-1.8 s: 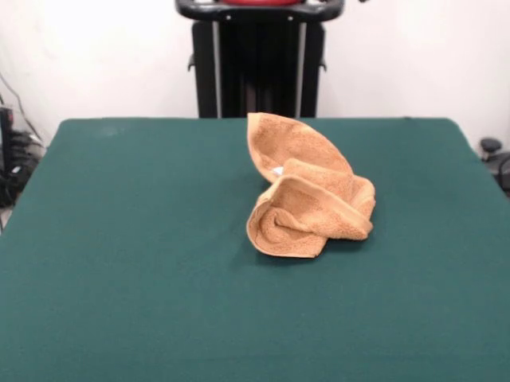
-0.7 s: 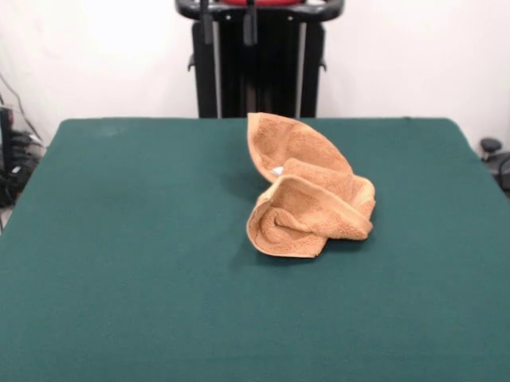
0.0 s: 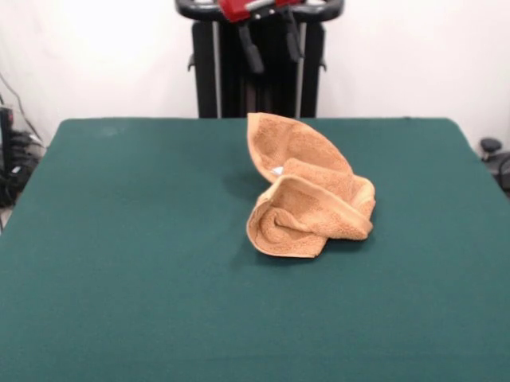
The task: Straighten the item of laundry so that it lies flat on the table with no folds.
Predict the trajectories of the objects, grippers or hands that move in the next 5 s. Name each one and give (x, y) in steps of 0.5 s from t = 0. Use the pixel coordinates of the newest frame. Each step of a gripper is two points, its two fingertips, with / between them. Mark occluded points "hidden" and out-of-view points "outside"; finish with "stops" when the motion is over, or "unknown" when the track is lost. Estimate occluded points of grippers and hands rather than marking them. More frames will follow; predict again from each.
robot gripper: (258, 72)/(297, 60) (284, 74)/(323, 59) (292, 78)/(331, 60) (295, 83)/(330, 64) (286, 85)/(320, 68) (263, 80)/(294, 63) (240, 79)/(270, 62) (229, 84)/(260, 67) (232, 88)/(262, 69) (224, 95)/(255, 77) (217, 109)/(251, 92)

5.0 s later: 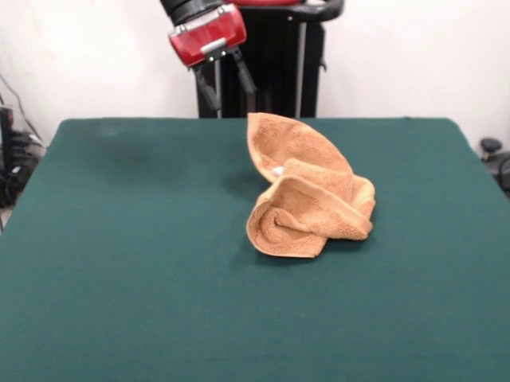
robot gripper: (217, 109)/(251, 92) (223, 122)/(257, 104) (242, 126)/(275, 107) (255, 128)/(286, 108) (254, 129)/(285, 109) (245, 132)/(275, 113) (234, 133)/(265, 116) (231, 132)/(262, 117) (242, 132)/(273, 114) (257, 129)/(290, 108) (265, 128)/(298, 105)

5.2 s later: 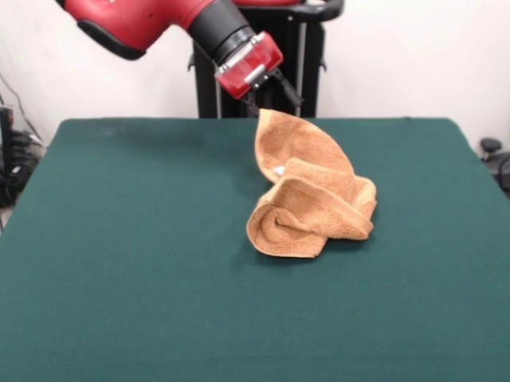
orange towel: (309, 189) (308, 189) (306, 189) (305, 189) (306, 189) (307, 190) (308, 190) (306, 189) (297, 183) (274, 168) (265, 160)
robot gripper: (266, 127)/(300, 104) (260, 131)/(293, 109) (255, 134)/(289, 112) (247, 137)/(279, 116) (243, 138)/(274, 117) (254, 134)/(273, 122) (265, 132)/(276, 126) (258, 131)/(270, 125) (237, 115)/(250, 109) (229, 73)/(243, 67) (229, 36)/(244, 28)

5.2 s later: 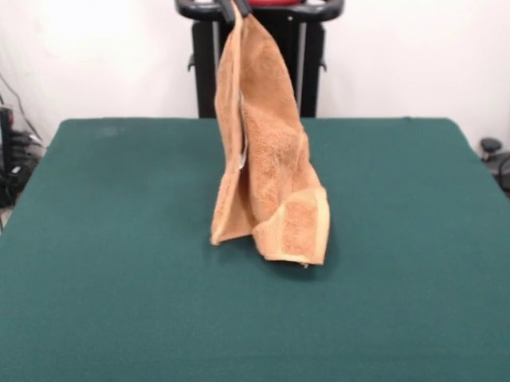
orange towel: (265, 158) (260, 151) (263, 149) (265, 150) (260, 144) (253, 144) (245, 146) (229, 158) (218, 170) (210, 178) (204, 178)
robot gripper: (231, 22)/(247, 14) (240, 0)/(254, 0) (249, 0)/(262, 0) (259, 0)/(270, 0) (243, 0)/(253, 0) (230, 0)/(240, 0) (215, 1)/(223, 0) (189, 8)/(196, 3) (170, 32)/(177, 18) (160, 54)/(166, 39) (147, 77)/(152, 62)

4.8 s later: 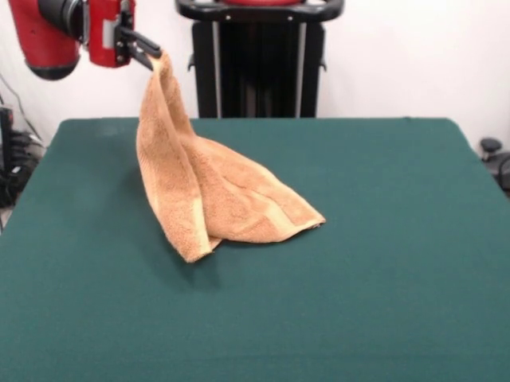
orange towel: (206, 179) (200, 177) (196, 178) (190, 178) (186, 179) (180, 179) (174, 181) (167, 184) (159, 192) (145, 202) (138, 207)
robot gripper: (155, 68)/(160, 53) (137, 89)/(142, 74) (123, 105)/(128, 90) (104, 114)/(109, 100) (90, 127)/(94, 114) (71, 140)/(76, 127) (51, 149)/(55, 136) (37, 151)/(41, 139) (24, 152)/(29, 142) (12, 156)/(18, 147) (9, 159)/(14, 150)

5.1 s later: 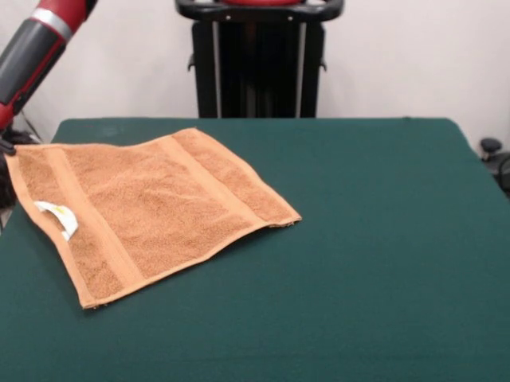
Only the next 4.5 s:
robot gripper: (9, 160)/(14, 151) (9, 160)/(14, 151) (9, 163)/(15, 155) (6, 168)/(13, 157) (4, 176)/(13, 150) (2, 179)/(14, 142) outside outside outside (0, 52)/(24, 29)

